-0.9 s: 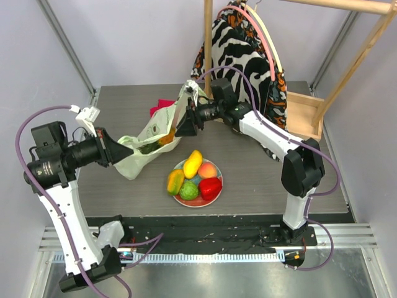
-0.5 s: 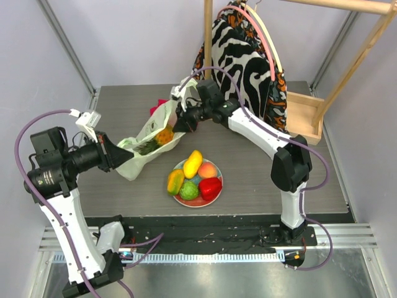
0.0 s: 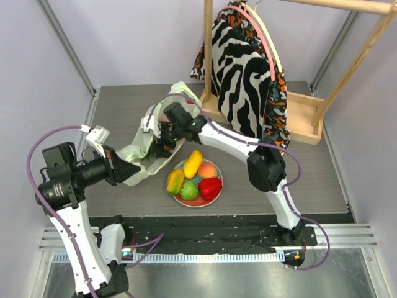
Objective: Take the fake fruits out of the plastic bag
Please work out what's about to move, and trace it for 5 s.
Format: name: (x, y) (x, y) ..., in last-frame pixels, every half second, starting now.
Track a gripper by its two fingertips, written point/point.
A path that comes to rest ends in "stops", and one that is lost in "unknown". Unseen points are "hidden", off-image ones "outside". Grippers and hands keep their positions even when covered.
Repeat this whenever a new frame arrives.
pale green plastic bag: (158, 135) (158, 141) (152, 156) (143, 172) (150, 159) (171, 140) (169, 129) (152, 122) (126, 118) (124, 121) (132, 127)
fake pineapple: (160, 145) (158, 147) (157, 147) (150, 157) (155, 147) (161, 139) (160, 108) (160, 68) (176, 92) (203, 146) (194, 156)
robot's left gripper: (139, 166)/(140, 166) (141, 167)/(141, 167) (141, 163)/(141, 164) (145, 174)/(146, 175) (136, 167)/(136, 168) (124, 141)/(124, 141) (124, 123)/(125, 123) (102, 96)/(103, 96) (78, 92)/(78, 91) (85, 102)/(86, 101) (92, 113)/(92, 112)
robot's right gripper: (156, 156)/(157, 140) (147, 163)/(147, 142) (149, 174)/(142, 154) (146, 170)/(143, 167) (154, 165)/(153, 163) (160, 143)/(160, 141) (141, 125)/(141, 123) (147, 53)/(149, 50) (164, 79)/(165, 76) (186, 148)/(186, 145) (179, 169)/(178, 167)

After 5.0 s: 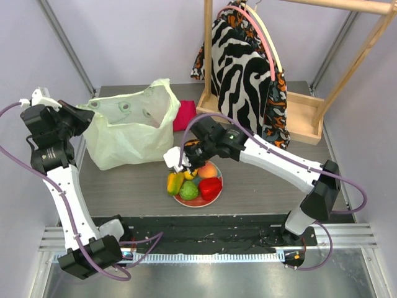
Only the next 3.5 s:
pale green plastic bag: (131, 127) (139, 129) (138, 127) (138, 127) (138, 128) (135, 124) (114, 131) (96, 139)
fake pineapple: (194, 155) (193, 166) (193, 171) (193, 175) stops
robot's left gripper: (91, 112)/(92, 111) (91, 115)/(92, 115) (90, 115)/(91, 114) (90, 115)/(91, 114) (91, 113)/(92, 112) (86, 105)/(86, 105) (72, 109)/(96, 100) (119, 128)/(138, 133)
robot's right gripper: (179, 169)/(178, 166) (181, 182)/(179, 180) (185, 189)/(182, 187) (191, 196)/(179, 187) (197, 199)/(178, 184) (210, 180)/(195, 161) (220, 142)/(230, 122) (225, 150)/(243, 139)

